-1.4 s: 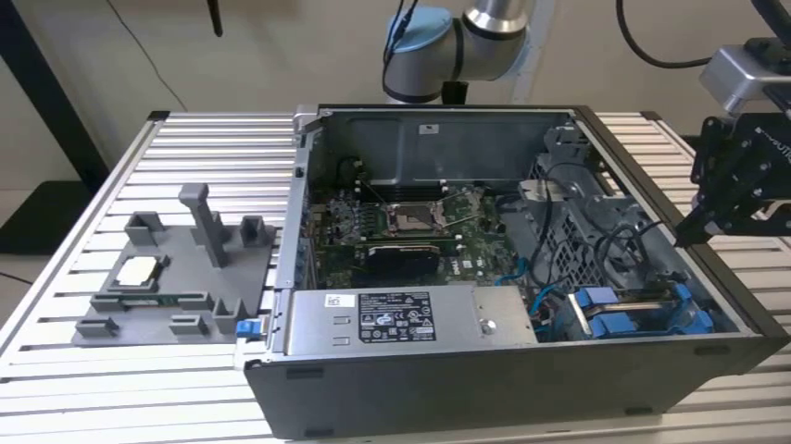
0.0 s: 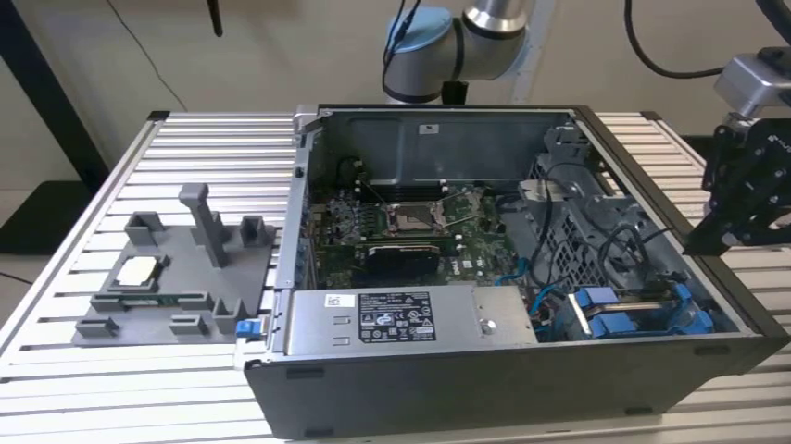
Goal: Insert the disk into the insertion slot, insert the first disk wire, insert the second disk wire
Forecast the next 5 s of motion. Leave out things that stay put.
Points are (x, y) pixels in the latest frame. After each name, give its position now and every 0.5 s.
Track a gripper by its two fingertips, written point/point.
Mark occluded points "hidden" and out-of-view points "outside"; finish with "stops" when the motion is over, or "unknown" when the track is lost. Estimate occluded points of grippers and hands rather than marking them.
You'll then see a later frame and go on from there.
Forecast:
black disk cable: (640, 242) (640, 241) (640, 241) (640, 241) (634, 238) (627, 236) (619, 237) (611, 238) stops
gripper: (703, 238)/(710, 250) (700, 239)/(708, 251) (700, 240)/(706, 249) (704, 240)/(707, 244) (700, 234)/(703, 239) (688, 232)/(691, 237) (670, 233)/(673, 238) (650, 234)/(653, 238) (644, 238)/(647, 242) (647, 247)/(650, 252) (651, 254)/(654, 259)

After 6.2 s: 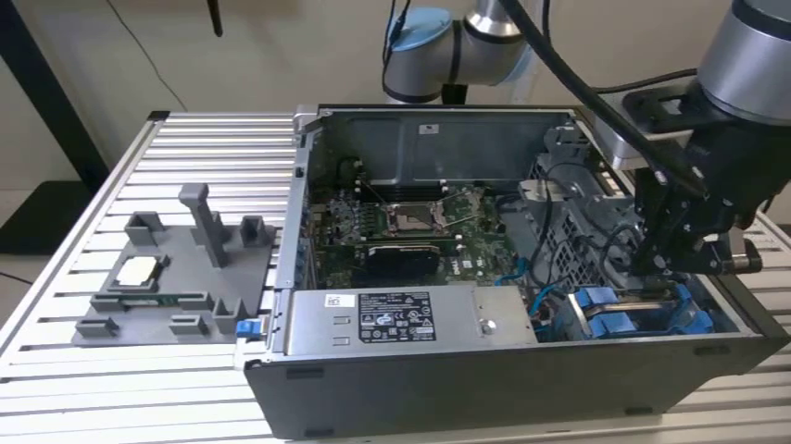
gripper: (649, 263)/(651, 268) (650, 266)/(653, 271) (652, 273)/(654, 278) (653, 274)/(656, 279) (652, 275)/(655, 281) (652, 276)/(655, 281) (651, 277)/(654, 283) (650, 278)/(653, 283) stops

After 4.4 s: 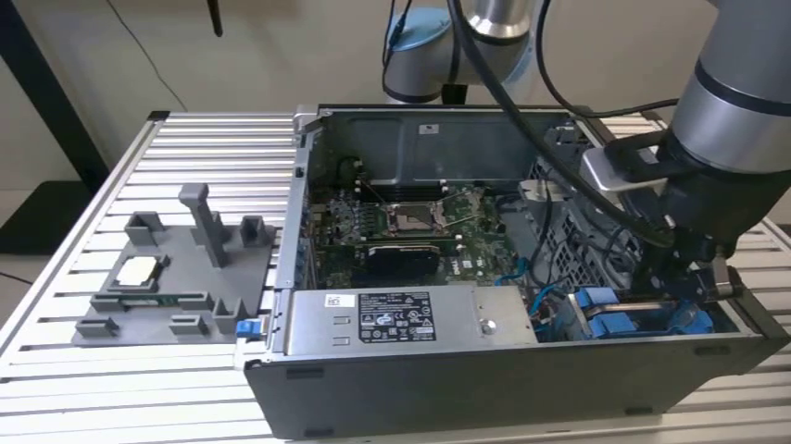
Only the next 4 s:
gripper: (648, 281)/(651, 286) (647, 283)/(649, 288) (646, 278)/(652, 290) (648, 272)/(654, 285) (645, 271)/(652, 283) (644, 269)/(651, 281) (648, 263)/(655, 275) (657, 250)/(664, 262) (664, 238)/(672, 250)

